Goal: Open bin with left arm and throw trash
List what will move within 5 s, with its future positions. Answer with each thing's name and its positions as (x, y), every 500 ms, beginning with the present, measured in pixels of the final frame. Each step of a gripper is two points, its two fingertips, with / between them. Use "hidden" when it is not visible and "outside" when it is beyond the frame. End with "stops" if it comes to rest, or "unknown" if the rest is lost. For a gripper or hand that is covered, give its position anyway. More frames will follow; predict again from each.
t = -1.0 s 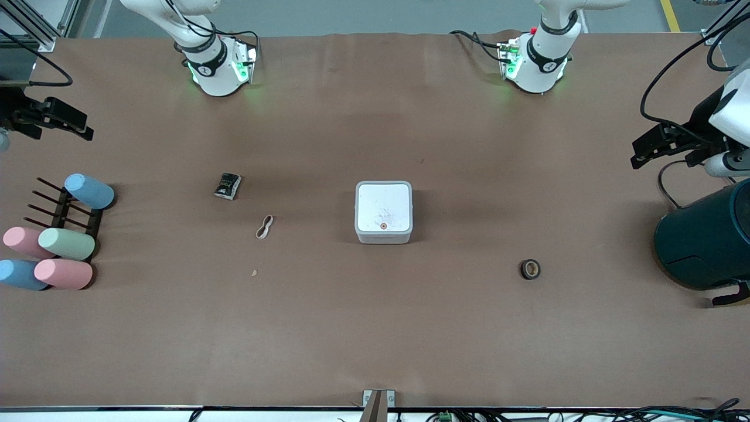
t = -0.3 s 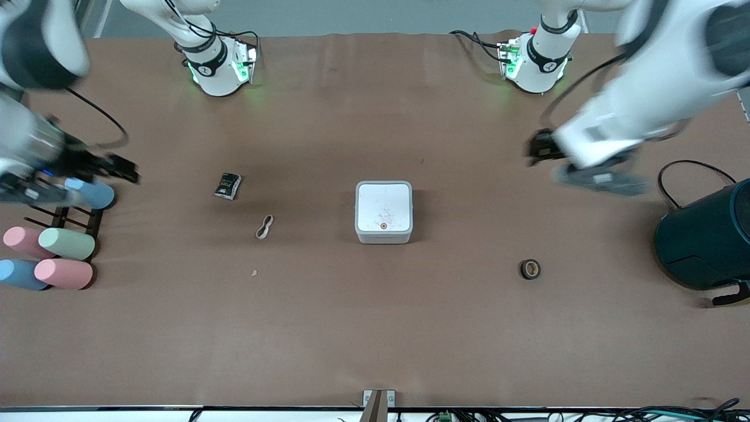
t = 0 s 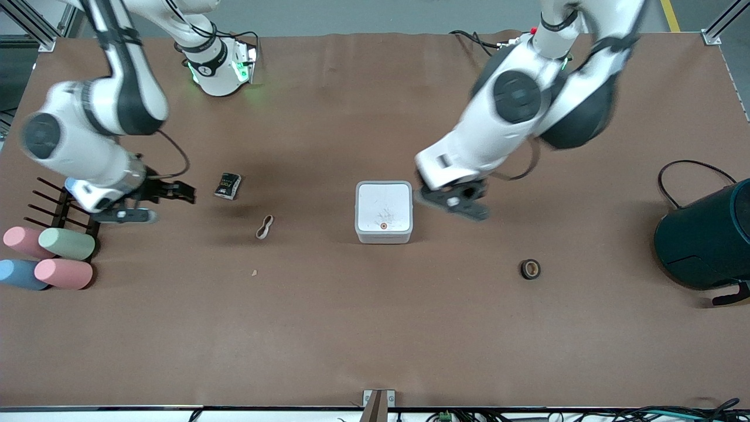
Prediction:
small black packet: (229, 185) (229, 185) (228, 186) (227, 190) (240, 211) (308, 209) (375, 206) (376, 209) (373, 212) stops
robot's left gripper: (430, 193)/(446, 199) (399, 218)/(399, 218) (396, 220)/(397, 220) (490, 243)/(491, 244) (522, 272)/(547, 279) (518, 269)/(549, 279) (518, 269)/(536, 275) (512, 268)/(528, 274) (451, 246)/(466, 248) (397, 213)/(410, 213) (389, 206)/(410, 204)
robot's right gripper: (157, 200)/(190, 200) (205, 199)/(233, 199) (212, 189)/(239, 189) (220, 195)/(229, 195) (239, 216)/(250, 218) (352, 219)/(362, 221) (366, 215)/(377, 216) (360, 209)/(389, 211) (312, 207)/(346, 215) (258, 224)/(286, 235) (255, 215)/(279, 225)

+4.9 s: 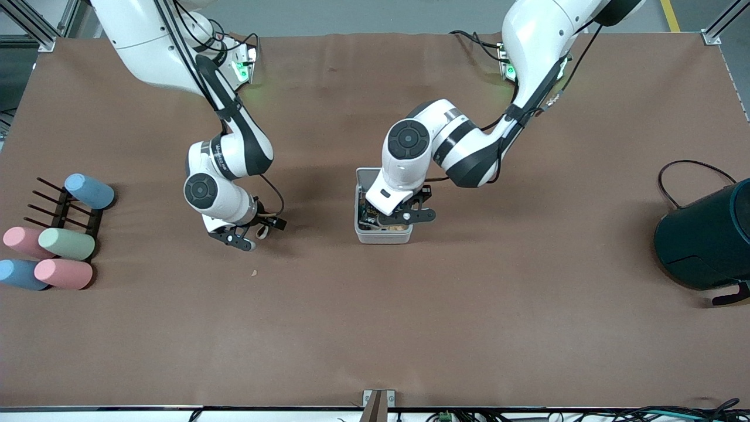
twisted white band: (265, 226) (265, 226) (271, 227) (308, 223) (370, 214) (374, 212) stops
robot's left gripper: (390, 206)/(408, 205) (415, 227)/(451, 223) (501, 223)/(544, 220) (611, 169)/(663, 173) (659, 152)/(714, 158) (648, 163)/(702, 169) (647, 161)/(700, 166) (644, 161)/(697, 166) (644, 165)/(696, 170) stops
robot's right gripper: (255, 215)/(281, 225) (261, 219)/(272, 223) (267, 221)/(268, 222) (315, 206)/(317, 206) (369, 209)/(371, 209) (372, 205)/(374, 205) (367, 200)/(380, 203) (354, 196)/(383, 204) (301, 196)/(330, 208) (139, 164)/(175, 172) (86, 150)/(129, 155)

